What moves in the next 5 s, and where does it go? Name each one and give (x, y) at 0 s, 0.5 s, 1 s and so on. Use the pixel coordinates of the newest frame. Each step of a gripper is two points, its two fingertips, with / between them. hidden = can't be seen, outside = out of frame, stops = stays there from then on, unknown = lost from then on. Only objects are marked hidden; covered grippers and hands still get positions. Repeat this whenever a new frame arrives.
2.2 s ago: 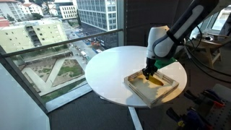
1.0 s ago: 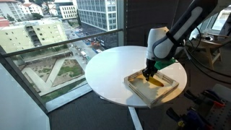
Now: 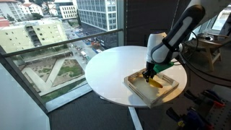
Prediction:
yellow banana: (154, 83) (149, 87) stops
gripper: (151, 80)/(147, 81) (153, 79)/(146, 82) (154, 79)/(145, 83) (153, 76)/(144, 80) (153, 73)/(144, 77) (155, 70)/(146, 73) (156, 67)/(147, 71) (158, 66)/(149, 69) stops

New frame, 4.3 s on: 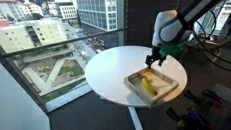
gripper: (159, 66)/(149, 69) (159, 66)/(149, 69) (159, 63)/(149, 66) (160, 60)/(150, 62) (163, 57)/(152, 60) (165, 55)/(154, 57) (167, 53)/(156, 55) (171, 52)/(160, 54) (172, 51)/(162, 53) (176, 52)/(166, 54) (180, 52)/(170, 55)

